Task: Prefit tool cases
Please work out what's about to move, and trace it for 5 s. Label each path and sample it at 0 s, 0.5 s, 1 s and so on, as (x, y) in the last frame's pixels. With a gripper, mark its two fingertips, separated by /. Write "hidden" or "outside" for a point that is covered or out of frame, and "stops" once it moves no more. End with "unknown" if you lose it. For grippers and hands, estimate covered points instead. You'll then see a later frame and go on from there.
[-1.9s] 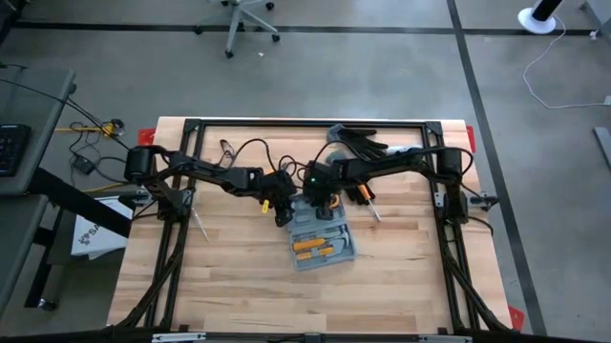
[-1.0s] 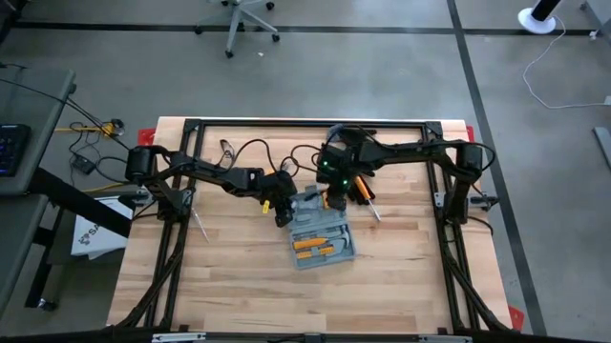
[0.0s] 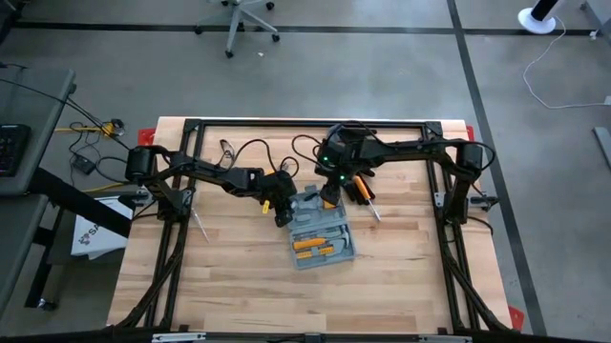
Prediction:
gray plastic tool case: (320, 229) (320, 229) (319, 229) (319, 229) (320, 227) (320, 226) (317, 224) (313, 223) (310, 223) (310, 222) (306, 217)
orange tape measure: (330, 200) (330, 200) (330, 200) (329, 200) (330, 199) (330, 197) (330, 197) (330, 195) (329, 184) (339, 159) (360, 168)
orange-handled hammer: (321, 241) (321, 241) (320, 241) (320, 241) (320, 239) (320, 237) (315, 236) (310, 236) (308, 236) (308, 235) (303, 230)
orange screwdriver bit holder: (315, 252) (315, 252) (315, 252) (314, 252) (314, 250) (314, 249) (308, 247) (302, 245) (301, 246) (300, 245) (295, 239)
robot's left gripper: (291, 203)/(294, 211) (291, 203)/(294, 211) (290, 202)/(293, 210) (290, 201)/(293, 209) (290, 201)/(293, 209) (290, 201)/(293, 208) (290, 200)/(293, 208) (290, 201)/(293, 208) (290, 201)/(293, 209) (290, 198)/(293, 206) (287, 180)/(290, 187)
robot's right gripper: (323, 197)/(326, 188) (330, 197)/(332, 187) (336, 201)/(339, 181) (327, 209)/(325, 187) (327, 210)/(327, 189) (330, 206)/(332, 190) (331, 206)/(334, 193) (329, 205)/(333, 192) (324, 196)/(330, 184) (336, 157)/(345, 147) (354, 160)/(365, 152)

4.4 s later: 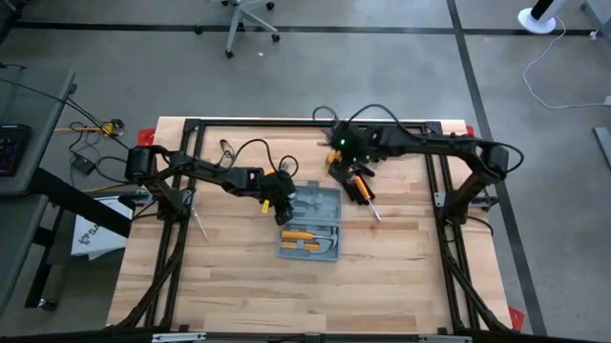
gray plastic tool case: (310, 223) (307, 218) (303, 213) stops
orange tape measure: (335, 157) (356, 166) (376, 175) (392, 183) (389, 188) stops
orange-handled hammer: (308, 236) (304, 231) (300, 226) (297, 223) (299, 225) stops
orange screwdriver bit holder: (301, 246) (296, 240) (291, 234) (288, 230) (290, 234) stops
robot's left gripper: (290, 200)/(293, 208) (288, 181)/(291, 188) (284, 179)/(288, 185) (284, 182)/(289, 188) (286, 188)/(290, 194) (287, 202)/(289, 209) (280, 216)/(279, 225) (281, 213)/(282, 222) (286, 214)/(286, 225) (283, 216)/(281, 228) (282, 219)/(281, 226)
robot's right gripper: (333, 164)/(342, 153) (354, 157)/(364, 147) (371, 175)/(384, 172) (382, 188)/(395, 185) (377, 188)/(395, 184) (349, 192)/(361, 189) (337, 213)/(346, 207) (326, 221)/(327, 221) (326, 229)/(326, 229) stops

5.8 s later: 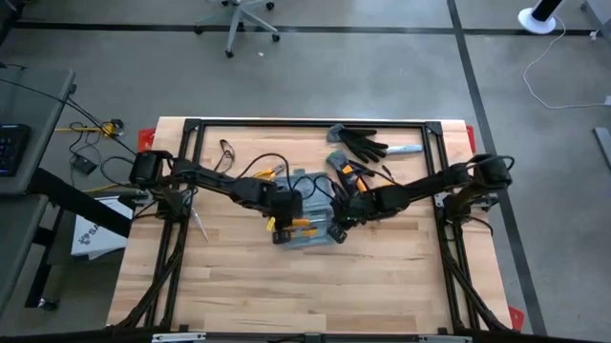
robot's left gripper: (292, 221)/(292, 222) (295, 219)/(295, 219) (299, 218)/(300, 224) (290, 219)/(291, 231) (294, 220)/(294, 228) (291, 226)/(291, 229) (295, 217)/(295, 217) (295, 217)/(295, 220) (283, 207)/(284, 218) (288, 209)/(288, 220) (288, 218)/(288, 228)
robot's right gripper: (334, 220)/(334, 220) (333, 220)/(333, 220) (332, 221)/(332, 221) (329, 223)/(329, 223) (328, 223)/(328, 223) (327, 221)/(327, 221) (329, 218)/(329, 218) (324, 224)/(324, 224) (322, 221)/(322, 221) (317, 207)/(317, 207) (317, 198)/(318, 198)

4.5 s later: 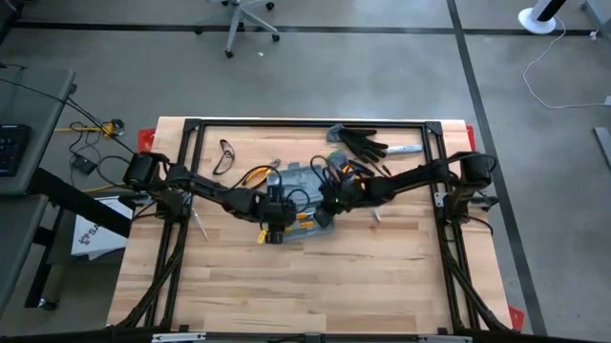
gray plastic tool case: (300, 202) (299, 205) (298, 208) (294, 212) (293, 214) (291, 212) (289, 210) (289, 210) (291, 211) stops
robot's left gripper: (288, 209)/(288, 220) (288, 218)/(288, 228) (288, 219)/(289, 229) (286, 224)/(287, 233) (283, 230)/(285, 238) (284, 222)/(285, 230) (280, 216)/(281, 225) (276, 220)/(278, 230) (277, 222)/(279, 232) (280, 224)/(282, 234) (282, 224)/(284, 234)
robot's right gripper: (317, 207)/(317, 207) (317, 198)/(318, 198) (316, 197)/(316, 197) (307, 198)/(307, 198) (306, 200)/(306, 200) (321, 214)/(321, 214) (314, 219)/(314, 219) (311, 217)/(311, 217) (316, 228)/(316, 228) (323, 239)/(323, 239) (327, 252)/(327, 252)

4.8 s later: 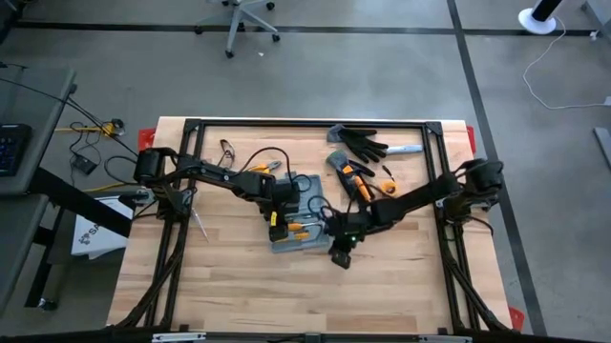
gray plastic tool case: (297, 213) (295, 209) (293, 205) (291, 203) (288, 210) (284, 211) (278, 204) (274, 199) (276, 201) stops
orange-handled hammer: (299, 225) (300, 220) (302, 215) (303, 211) (302, 215) (298, 216) (290, 212) (284, 209) (288, 210) stops
orange screwdriver bit holder: (291, 237) (296, 232) (301, 228) (306, 224) (306, 226) (302, 226) (292, 223) (285, 220) (290, 220) (294, 221) (297, 222)
robot's left gripper: (280, 224)/(282, 235) (281, 224)/(284, 234) (287, 215)/(292, 225) (293, 224)/(298, 231) (295, 226)/(300, 232) (306, 224)/(309, 231) (286, 222)/(291, 230) (271, 202)/(277, 212) (271, 211)/(277, 219) (275, 212)/(282, 220) (278, 216)/(284, 224)
robot's right gripper: (329, 252)/(329, 252) (322, 239)/(322, 239) (317, 227)/(317, 227) (317, 227)/(317, 227) (317, 227)/(317, 227) (312, 225)/(312, 225) stops

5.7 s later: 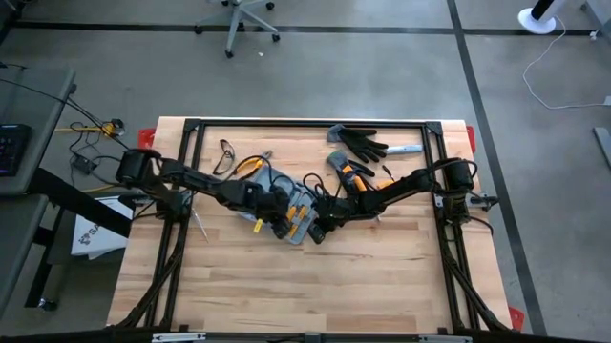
gray plastic tool case: (280, 204) (279, 204) (280, 203) (281, 202) (278, 197) (278, 197) (279, 201) (275, 208) (262, 223) stops
orange-handled hammer: (292, 212) (291, 212) (293, 212) (293, 210) (289, 206) (289, 205) (292, 206) (290, 205) (277, 212) stops
orange screwdriver bit holder: (297, 222) (295, 221) (296, 223) (295, 222) (292, 218) (292, 217) (296, 216) (300, 208) (286, 206) (284, 207) (286, 212)
robot's left gripper: (282, 216)/(288, 225) (278, 217)/(285, 225) (289, 220)/(295, 227) (284, 218)/(290, 225) (274, 210)/(280, 219) (274, 208)/(280, 218) (284, 219)/(289, 227) (288, 217)/(293, 224) (281, 221)/(285, 229) (247, 221)/(253, 227) (257, 203)/(263, 208)
robot's right gripper: (309, 229)/(309, 229) (308, 229)/(308, 229) (307, 230)/(307, 230) (305, 226)/(305, 226) (304, 227)/(304, 227) (304, 224)/(304, 224) (305, 225)/(305, 225) (311, 202)/(311, 202) (314, 195)/(314, 195) (307, 200)/(307, 200) (307, 234)/(307, 234)

